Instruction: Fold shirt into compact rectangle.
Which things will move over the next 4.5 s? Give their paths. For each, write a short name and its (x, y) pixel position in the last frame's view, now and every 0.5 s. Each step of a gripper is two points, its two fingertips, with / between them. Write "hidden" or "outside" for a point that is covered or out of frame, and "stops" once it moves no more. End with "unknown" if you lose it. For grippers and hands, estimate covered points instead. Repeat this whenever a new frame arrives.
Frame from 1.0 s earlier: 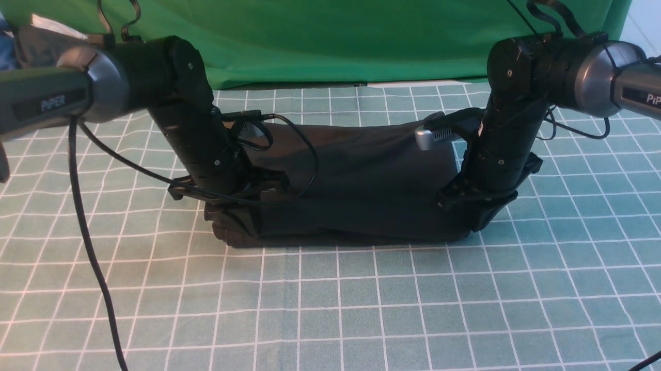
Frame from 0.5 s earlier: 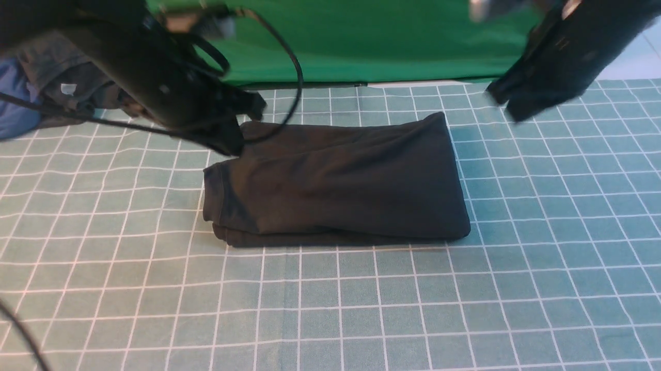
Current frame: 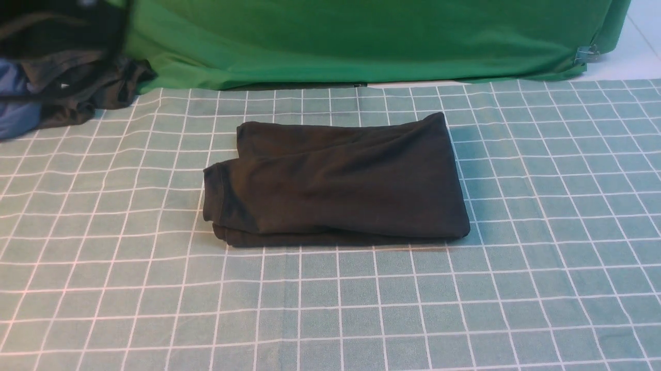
robot's left gripper: (104, 27)/(105, 27) (10, 254)/(11, 255) outside outside outside (38, 321)/(39, 321) (51, 315)/(53, 315) stops

